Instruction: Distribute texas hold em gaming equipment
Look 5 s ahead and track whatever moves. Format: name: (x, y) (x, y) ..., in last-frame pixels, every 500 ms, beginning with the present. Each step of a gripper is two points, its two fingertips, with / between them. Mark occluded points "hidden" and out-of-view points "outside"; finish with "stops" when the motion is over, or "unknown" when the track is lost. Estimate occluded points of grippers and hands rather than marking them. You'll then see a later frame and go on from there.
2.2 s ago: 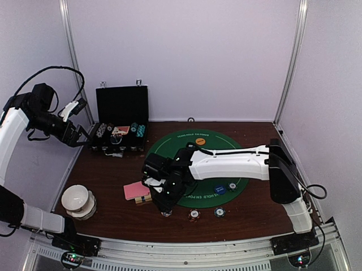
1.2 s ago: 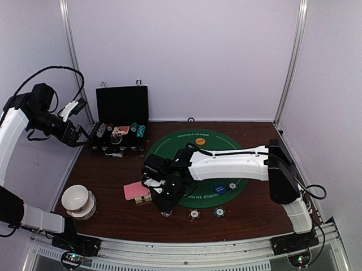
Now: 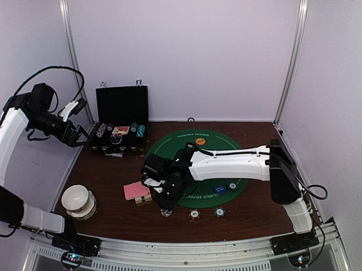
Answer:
robot's right gripper: (163, 207)/(169, 200) (179, 163)/(187, 158) (210, 145)/(218, 143) (207, 148)/(213, 146) (201, 147)/(214, 143) (158, 188)/(173, 174) (159, 214)/(171, 197) (159, 213)/(170, 199) (161, 210)/(169, 201) (162, 209)/(168, 201) (160, 199)/(166, 192)

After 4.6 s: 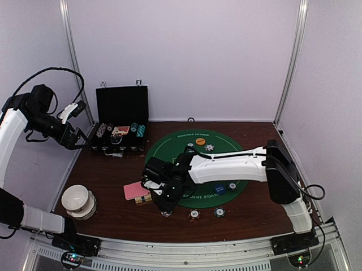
robot's right gripper: (162, 209)/(168, 202) (162, 193)/(168, 187) (168, 182)/(175, 177) (169, 186)/(175, 180) (170, 186)/(176, 181) (169, 187)/(175, 182) (166, 187)/(177, 178) (158, 211)/(170, 196) (162, 217)/(173, 202) (162, 215)/(171, 204) (163, 213)/(169, 205)

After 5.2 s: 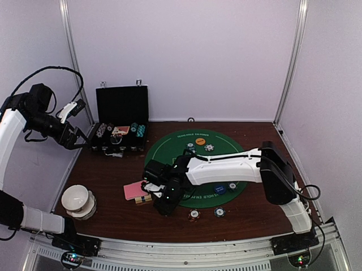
robot's right gripper: (161, 213)/(169, 204) (162, 212)/(168, 204) (162, 211)/(168, 204) (172, 192)/(178, 186) (209, 201)/(216, 196) (208, 200)/(216, 195) (198, 190)/(212, 180) (187, 217)/(200, 202) (188, 220)/(199, 207) (189, 219)/(197, 210) (189, 217)/(196, 210)

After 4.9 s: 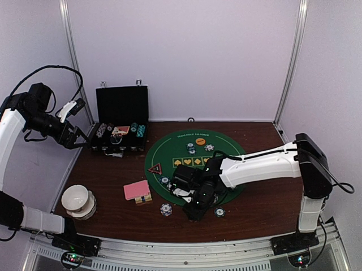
robot's right gripper: (190, 218)/(196, 211) (188, 201)/(195, 194) (204, 144)/(212, 142) (199, 152)/(207, 150) (197, 153)/(208, 151) (196, 156)/(209, 152) (183, 209)/(199, 194) (187, 220)/(200, 207) (189, 222)/(199, 212) stops

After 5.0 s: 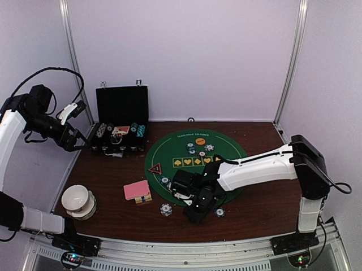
red and black poker chips: hidden (193, 217) (193, 217) (193, 217) (193, 217) (193, 217) hidden hidden hidden hidden (239, 172)
robot's left gripper: (79, 137)/(90, 146) (79, 137)/(90, 146) (80, 137)/(90, 146) (80, 137)/(90, 145) (81, 138)/(90, 146) (82, 143)/(91, 152) (83, 145)/(92, 154) (82, 144)/(91, 154) (82, 144)/(91, 154) (83, 145)/(92, 154) (93, 160)/(101, 171)
robot's right gripper: (191, 221)/(199, 213) (192, 220)/(198, 212) (187, 193)/(194, 186) (175, 174)/(182, 170) (169, 174)/(180, 170) (176, 174)/(189, 167) (189, 220)/(204, 204) (188, 223)/(199, 211) (191, 220)/(198, 214) (203, 183)/(211, 178) (235, 171)/(243, 169)

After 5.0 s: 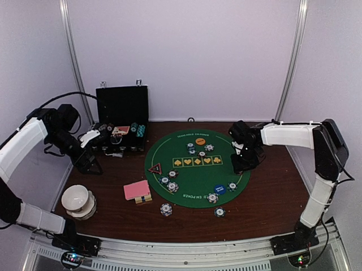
robot's left gripper: (95, 161)/(102, 173) (107, 175)/(113, 191) (119, 175)/(124, 193) (124, 177)/(128, 195) (127, 181)/(130, 200) (129, 181)/(131, 199) (129, 183)/(131, 202) (130, 184)/(131, 202) (131, 183)/(133, 201) (131, 185)/(132, 204) (131, 186)/(132, 199)
robot's right gripper: (235, 171)/(243, 170) (231, 176)/(245, 173) (221, 159)/(242, 156) (213, 154)/(235, 152) (213, 153)/(235, 152) (212, 153)/(234, 151) (212, 153)/(234, 152) (212, 154)/(234, 152) stops

